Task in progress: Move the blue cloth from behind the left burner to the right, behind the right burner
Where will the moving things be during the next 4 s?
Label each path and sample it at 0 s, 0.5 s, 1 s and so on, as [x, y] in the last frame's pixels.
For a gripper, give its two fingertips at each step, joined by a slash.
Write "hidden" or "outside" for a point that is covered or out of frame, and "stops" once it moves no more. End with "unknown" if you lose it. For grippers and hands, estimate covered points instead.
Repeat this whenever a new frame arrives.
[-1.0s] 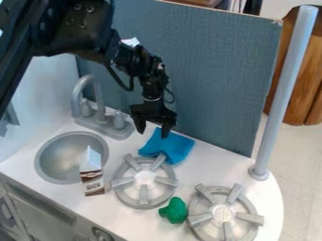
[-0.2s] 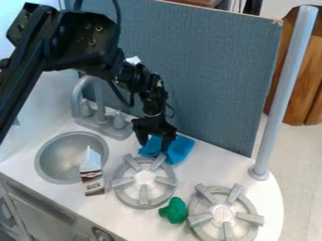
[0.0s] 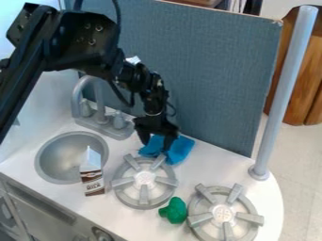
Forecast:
blue cloth: [167, 146] [167, 146] [167, 147] [170, 149] [179, 153] [199, 160] [218, 167] [204, 166] [196, 166]
black robot gripper: [145, 145]/[166, 150] [148, 145]/[168, 150] [152, 146]/[173, 152] [161, 149]/[181, 156] [177, 154]/[198, 161] [204, 160]/[227, 168] [231, 167]/[255, 176] [213, 166]/[236, 173] [201, 165]/[224, 172]

